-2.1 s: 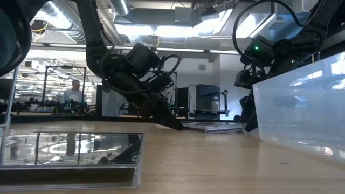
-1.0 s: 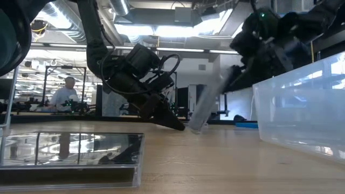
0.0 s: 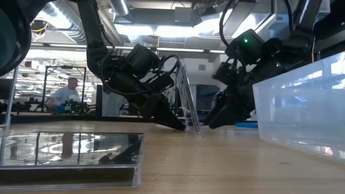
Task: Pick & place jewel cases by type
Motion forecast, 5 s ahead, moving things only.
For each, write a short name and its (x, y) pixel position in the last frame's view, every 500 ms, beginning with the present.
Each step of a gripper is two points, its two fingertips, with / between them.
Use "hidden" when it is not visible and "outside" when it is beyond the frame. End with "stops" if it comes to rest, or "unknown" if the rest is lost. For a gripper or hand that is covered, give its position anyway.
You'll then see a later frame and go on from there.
clear jewel case with black tray: (187, 97) (188, 97) (188, 97) (188, 97) (188, 97) (188, 97) (188, 97) (189, 97) (191, 95) (203, 77) (240, 36)
robot's left gripper: (181, 131)/(182, 133) (182, 128)/(183, 129) (182, 128)/(183, 128) (183, 127)/(184, 127) (184, 125)/(185, 125) (185, 124)/(186, 124) (185, 123)/(186, 124) (185, 123)/(186, 124) (182, 124)/(182, 124) (170, 100)/(170, 98) (157, 91)/(157, 88)
robot's right gripper: (209, 128)/(203, 125) (201, 128)/(199, 125) (213, 118)/(213, 118) (203, 67)/(209, 69) (180, 60)/(194, 57) (163, 57)/(184, 57) (169, 68)/(186, 67) (175, 71)/(181, 71) (180, 69)/(184, 69) (202, 44)/(205, 44) outside

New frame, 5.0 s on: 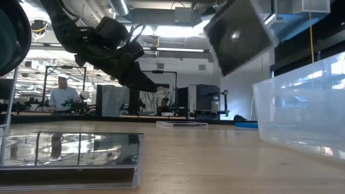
clear jewel case with black tray: (240, 36) (299, 6) (305, 38) (311, 69) (320, 94) (324, 117) (315, 132) stops
robot's left gripper: (157, 91)/(157, 88) (155, 93)/(156, 90) (155, 94)/(155, 90) (154, 96)/(155, 92) (154, 95)/(155, 91) (159, 89)/(159, 84) (164, 81)/(162, 76) (159, 89)/(163, 86) (171, 106)/(177, 105) (177, 104)/(184, 103) (180, 104)/(186, 102)
robot's right gripper: outside outside outside (326, 13)/(327, 20) (341, 42)/(344, 50) outside (314, 53)/(319, 62) (271, 58)/(275, 63) (265, 80)/(271, 82) (251, 109)/(257, 109) (247, 127)/(253, 128)

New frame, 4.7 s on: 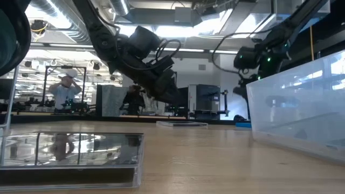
blue plastic disc case: (254, 126) (245, 126) (243, 127) (243, 127) (243, 128) (243, 128) (243, 128) (243, 128) (243, 128) (244, 128) (246, 128)
robot's left gripper: (180, 104)/(185, 102) (180, 104)/(186, 103) (176, 110)/(182, 109) (182, 106)/(186, 106) (191, 106)/(193, 110) (200, 119)/(205, 123) (203, 118)/(208, 123) (207, 117)/(211, 119) (207, 117)/(211, 119) (218, 129)/(223, 131) (219, 131)/(224, 133)
robot's right gripper: (249, 120)/(254, 120) (244, 128)/(249, 129) (245, 132)/(248, 133) (245, 107)/(249, 109) (266, 103)/(273, 107) (266, 112)/(271, 115) (262, 108)/(271, 116) (254, 100)/(268, 111) (259, 122)/(276, 129) (255, 127)/(272, 135) (250, 123)/(265, 131)

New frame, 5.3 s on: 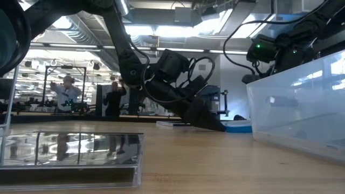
blue plastic disc case: (246, 127) (246, 127) (244, 123) (208, 107) (219, 123) stops
robot's left gripper: (219, 131)/(223, 133) (219, 132)/(223, 134) (219, 132)/(223, 134) (219, 132)/(224, 134) (219, 132)/(224, 134) (217, 128)/(221, 129) (215, 129)/(220, 131) (195, 104)/(202, 109) (192, 97)/(199, 92) (196, 88)/(201, 87) (193, 91)/(195, 91)
robot's right gripper: (248, 117)/(262, 125) (251, 117)/(265, 126) (250, 114)/(264, 124) (217, 78)/(223, 94) (219, 82)/(225, 97) (207, 49)/(206, 62) (211, 52)/(217, 59) (227, 85)/(234, 87) (230, 99)/(243, 105) (229, 115)/(241, 120) (221, 120)/(231, 123)

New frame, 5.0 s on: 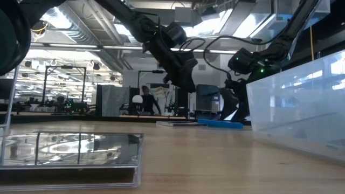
blue plastic disc case: (220, 124) (222, 126) (223, 127) (224, 127) (225, 127) (226, 127) (229, 128) (233, 128) stops
clear jewel case with dark insert: (182, 124) (173, 125) (167, 126) (165, 127) (166, 127) (166, 127) (164, 127) stops
robot's left gripper: (193, 91)/(195, 91) (189, 102)/(190, 102) (183, 118)/(182, 120) (189, 115)/(186, 117) (190, 113)/(185, 118) (199, 109)/(191, 117) (204, 120)/(196, 129) (209, 122)/(203, 130) (206, 127)/(201, 134) stops
robot's right gripper: (221, 120)/(231, 123) (229, 135)/(235, 134) (231, 139)/(234, 135) (230, 127)/(233, 126) (229, 115)/(236, 117) (239, 107)/(251, 113) (250, 124)/(264, 130) (237, 122)/(250, 132) (239, 114)/(252, 127) (241, 115)/(253, 127) (245, 114)/(257, 127)

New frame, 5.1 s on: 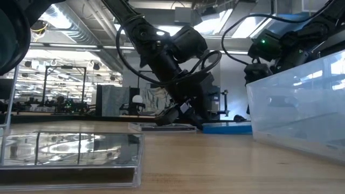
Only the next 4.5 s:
blue plastic disc case: (233, 127) (233, 121) (232, 117) (231, 113) (230, 109) (227, 107) (230, 94) (255, 73) (292, 54) (328, 34)
robot's left gripper: (207, 127)/(201, 134) (206, 127)/(201, 134) (209, 125)/(204, 131) (208, 126)/(204, 132) (208, 125)/(204, 132) (210, 118)/(205, 124) (203, 86)/(202, 90) (164, 55)/(165, 55) (138, 58)/(138, 59) (134, 66)/(134, 66)
robot's right gripper: (245, 112)/(257, 126) (234, 102)/(245, 115) (226, 89)/(235, 105) (227, 91)/(235, 105) (229, 94)/(235, 104) (239, 105)/(240, 106) (235, 94)/(236, 95) (253, 49)/(253, 51) outside outside

